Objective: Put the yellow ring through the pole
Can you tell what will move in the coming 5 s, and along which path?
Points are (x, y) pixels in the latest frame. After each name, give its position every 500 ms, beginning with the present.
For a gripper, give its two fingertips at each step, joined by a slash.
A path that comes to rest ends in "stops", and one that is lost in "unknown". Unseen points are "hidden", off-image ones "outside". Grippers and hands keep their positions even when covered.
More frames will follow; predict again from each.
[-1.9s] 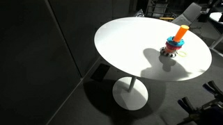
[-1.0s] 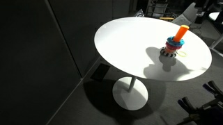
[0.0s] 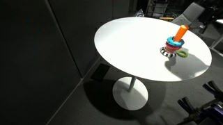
gripper: (220, 33)/(202, 34) (215, 38)/(198, 38) (212, 42)/(195, 42) (212, 44)/(195, 44) (212, 45)/(195, 45) (209, 47)/(193, 46) (204, 49)/(189, 49) (200, 52)/(185, 52) (199, 54)/(184, 53) stops

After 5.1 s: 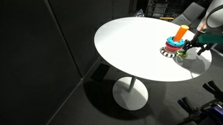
yellow ring: (182, 54) (185, 54) (187, 50) (190, 44) (191, 35) (192, 26) (191, 20) (190, 20) (189, 22) (188, 24) (187, 26)
gripper: (198, 55)/(184, 54) (192, 55)/(187, 55) (193, 52)/(190, 51) (196, 45)/(193, 45) (197, 37)/(194, 37) (197, 28)/(194, 27) (198, 20)/(195, 20) (196, 21)/(193, 21) (195, 23)/(192, 22) (194, 25)/(191, 25) (193, 27)/(190, 27)

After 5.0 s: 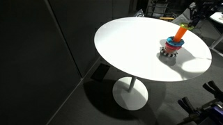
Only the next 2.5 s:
yellow ring: (187, 26) (185, 29) (184, 28) (184, 28) (184, 28) (180, 35)
gripper: (193, 27)/(190, 27) (195, 27)/(189, 27) (202, 25)/(185, 25) (202, 25)/(185, 24) (200, 25)/(184, 25) (198, 26)/(181, 25)

